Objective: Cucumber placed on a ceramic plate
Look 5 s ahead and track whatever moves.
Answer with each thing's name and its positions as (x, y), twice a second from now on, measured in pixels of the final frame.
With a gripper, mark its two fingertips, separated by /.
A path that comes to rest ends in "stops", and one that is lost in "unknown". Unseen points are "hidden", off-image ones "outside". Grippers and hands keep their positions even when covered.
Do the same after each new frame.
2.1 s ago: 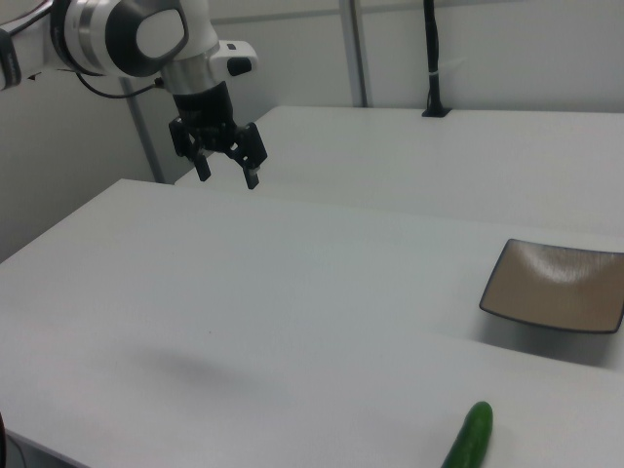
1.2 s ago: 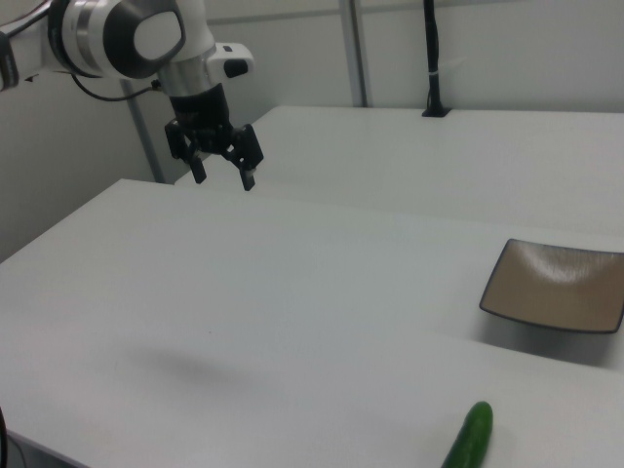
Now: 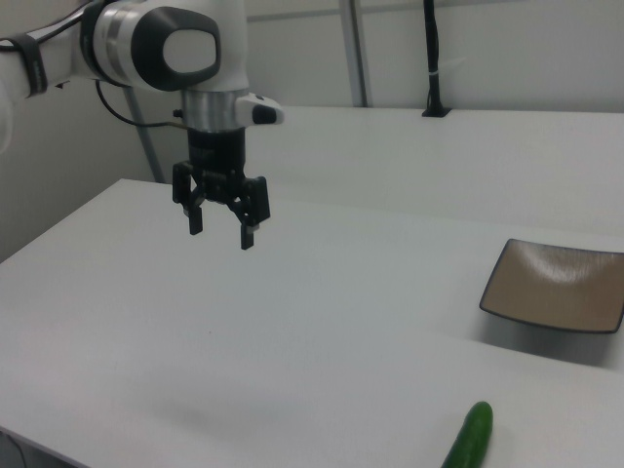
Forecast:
green cucumber: (468, 446) (468, 446) (468, 446) (468, 446) (468, 446) (467, 445) (461, 441) (456, 437) (432, 370) (410, 317) (432, 277)
gripper: (246, 247)/(200, 234) (297, 300)/(244, 287) (377, 341)/(321, 326) (424, 384)/(368, 367) (473, 434)/(415, 415) (491, 463)/(433, 445) outside/(445, 458) (474, 462)/(448, 454) (450, 386)/(425, 378) (419, 315)/(394, 308) (441, 291)/(417, 285)

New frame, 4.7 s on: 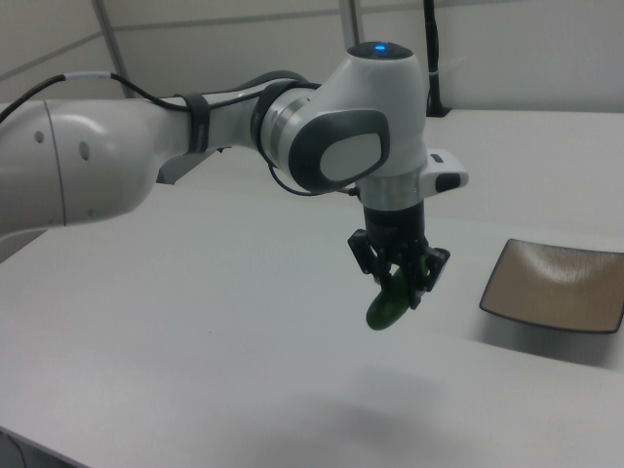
green cucumber: (400, 292) (462, 264) (519, 242) (540, 251) (546, 270) (547, 275) (549, 279) stops
gripper: (415, 306)/(391, 298) (476, 277)/(452, 273) (536, 251)/(513, 249) (559, 256)/(537, 256) (562, 268)/(535, 267) (569, 263)/(521, 263) (568, 222)/(519, 224) (490, 192)/(440, 190) (373, 180)/(329, 162) (266, 180)/(226, 163) (219, 192)/(180, 179)

